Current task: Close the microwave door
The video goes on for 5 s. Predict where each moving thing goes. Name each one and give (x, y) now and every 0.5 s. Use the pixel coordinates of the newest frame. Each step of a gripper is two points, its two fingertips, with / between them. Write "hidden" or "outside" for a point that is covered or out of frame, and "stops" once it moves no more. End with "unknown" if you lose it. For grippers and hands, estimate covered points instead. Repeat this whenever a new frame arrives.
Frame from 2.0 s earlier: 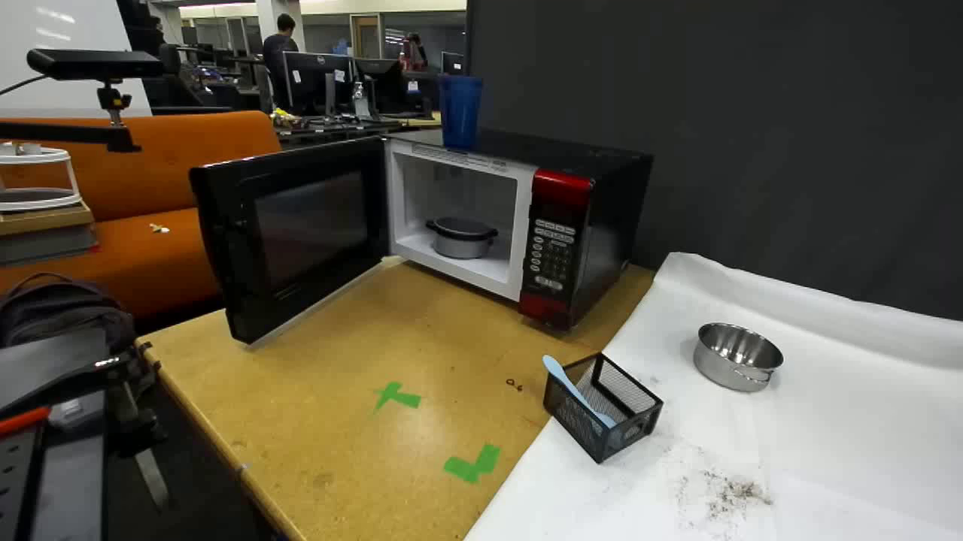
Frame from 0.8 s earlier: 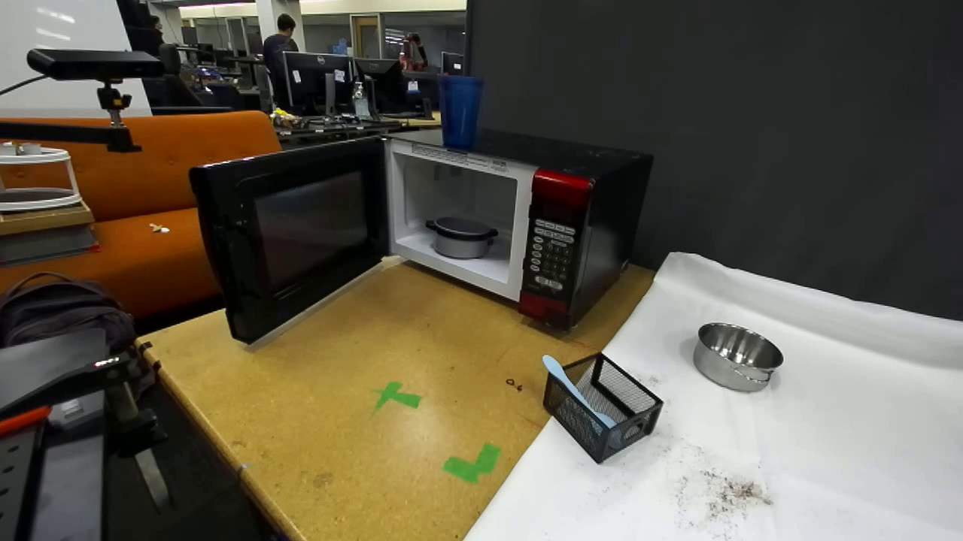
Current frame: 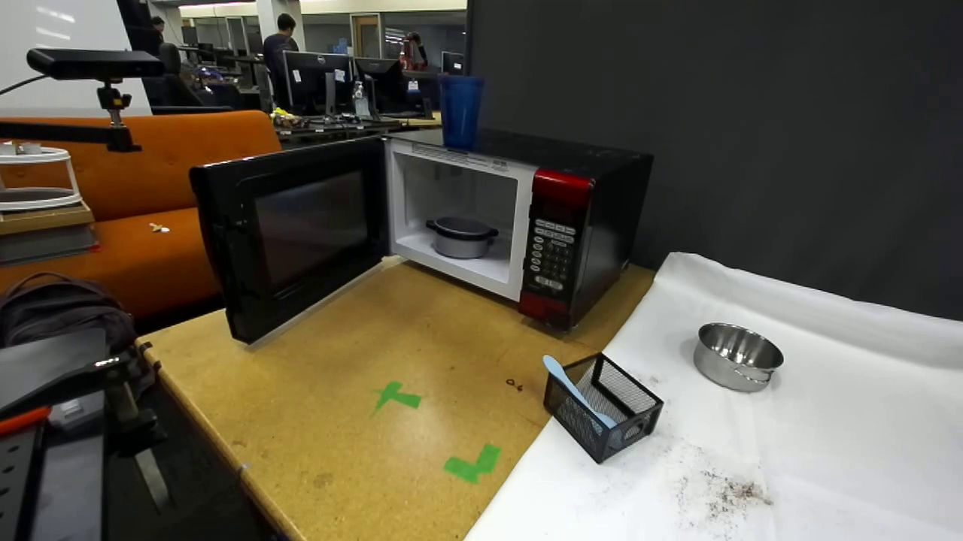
red and black microwave door: (299, 233) (299, 233) (299, 233) (299, 233) (299, 233) (299, 233) (300, 233) (302, 234) (313, 236) (358, 238) (405, 236)
gripper: outside (377, 49)/(367, 35) (358, 55)/(356, 38) (288, 92)/(323, 77) (246, 126)/(292, 108) (204, 127)/(254, 110) (161, 148)/(216, 131) (175, 180)/(223, 156) (214, 211)/(252, 183) (294, 187)/(327, 160) (323, 179)/(360, 152)

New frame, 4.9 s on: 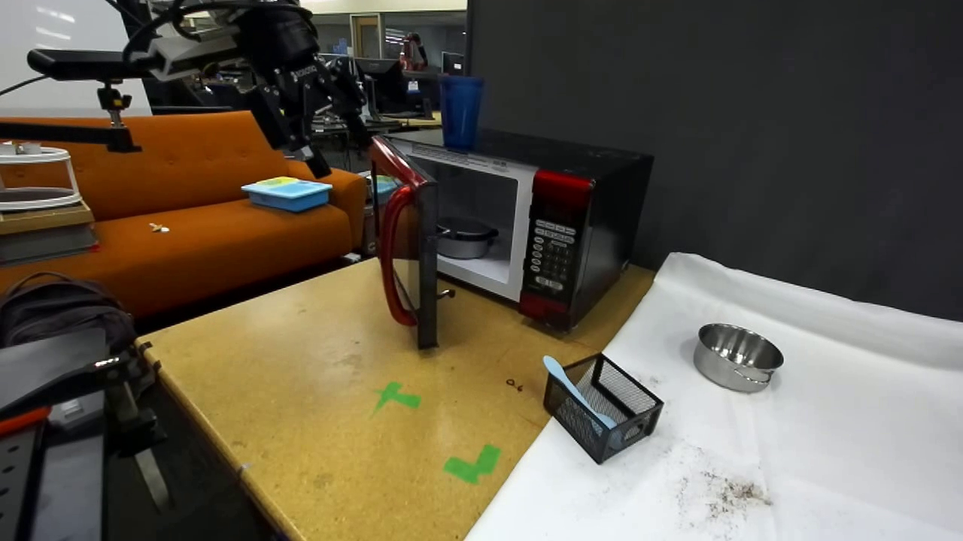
red and black microwave door: (405, 236) (409, 235) (412, 234) (412, 234) (412, 234) (412, 234) (412, 234) (416, 233) (435, 228) (447, 224) (447, 224)
gripper: (328, 172)/(364, 145) (311, 207)/(357, 178) (317, 203)/(372, 177) (348, 146)/(393, 121) (319, 143)/(336, 134) (327, 165)/(327, 165) (345, 184)/(345, 184) (422, 194)/(422, 194) (482, 190)/(483, 190) (492, 189)/(492, 189) (481, 185)/(481, 185)

